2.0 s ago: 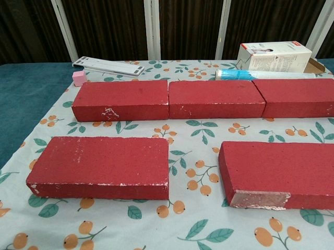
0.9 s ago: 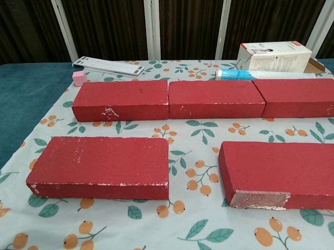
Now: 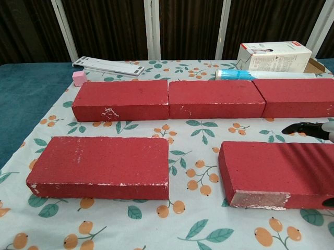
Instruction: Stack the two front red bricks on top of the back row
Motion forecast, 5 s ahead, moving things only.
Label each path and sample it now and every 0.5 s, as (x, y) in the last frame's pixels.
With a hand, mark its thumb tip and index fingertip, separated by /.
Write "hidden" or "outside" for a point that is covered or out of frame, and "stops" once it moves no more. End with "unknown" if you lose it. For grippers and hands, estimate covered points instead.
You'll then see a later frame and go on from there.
red brick with grey patch: (291, 175) (291, 175) (291, 172) (292, 170) (292, 126) (272, 83) (250, 80) (238, 80) (241, 80) (244, 80) (245, 83)
right robot hand: (323, 203)/(283, 132) (303, 202)/(265, 136) (298, 198)/(262, 136) (301, 196)/(265, 138) (302, 150)/(268, 95) (276, 100)/(247, 58) (251, 92)/(230, 59) (239, 91)/(220, 62) (243, 91)/(223, 62) (245, 91)/(225, 63) (246, 94)/(227, 65)

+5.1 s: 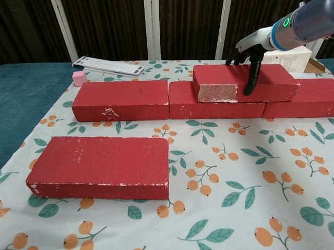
left robot hand: outside outside outside outside outside outside (0, 104)/(36, 49) (0, 135)/(64, 82) (23, 164)/(87, 113) (50, 174)/(102, 124) (67, 170)/(111, 121)
right robot hand: (246, 94)/(227, 65) (246, 94)/(226, 65) (248, 95)/(228, 64) (251, 83)/(228, 51) (302, 80)/(276, 31) outside outside outside outside outside outside

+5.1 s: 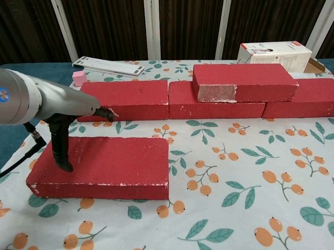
red brick with chipped edges: (101, 168) (101, 168) (101, 168) (101, 168) (100, 166) (100, 153) (102, 109) (113, 72) (126, 59) (134, 69) (131, 74)
left robot hand: (70, 170)/(112, 120) (73, 180)/(115, 130) (74, 185)/(116, 134) (73, 189)/(116, 137) (71, 187)/(115, 136) (71, 172)/(113, 123) (73, 128)/(110, 81) (88, 86)/(117, 49) (106, 68)/(130, 40) (115, 75)/(138, 51) (113, 79)/(137, 56)

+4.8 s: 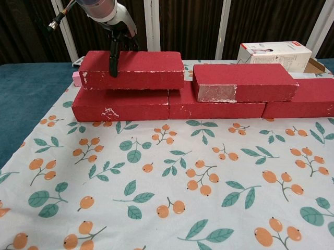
red brick with chipped edges: (132, 70) (135, 77) (141, 80) (145, 81) (148, 83) (149, 83) stops
left robot hand: (114, 76)/(137, 53) (117, 81)/(141, 59) (123, 84)/(146, 62) (126, 86)/(149, 64) (129, 89)/(151, 66) (130, 89)/(152, 66) (130, 88)/(152, 65) (131, 88)/(153, 65) (131, 87)/(153, 63) (134, 87)/(154, 64) (139, 85)/(158, 62)

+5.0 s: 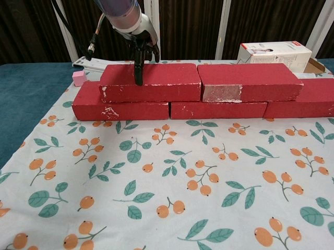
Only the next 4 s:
left robot hand: (139, 85)/(158, 62) (112, 59)/(131, 34) (54, 77)/(79, 61) (64, 89)/(90, 70) (76, 100)/(101, 80) (83, 103)/(107, 80) (76, 97)/(102, 75) (67, 89)/(95, 67) outside

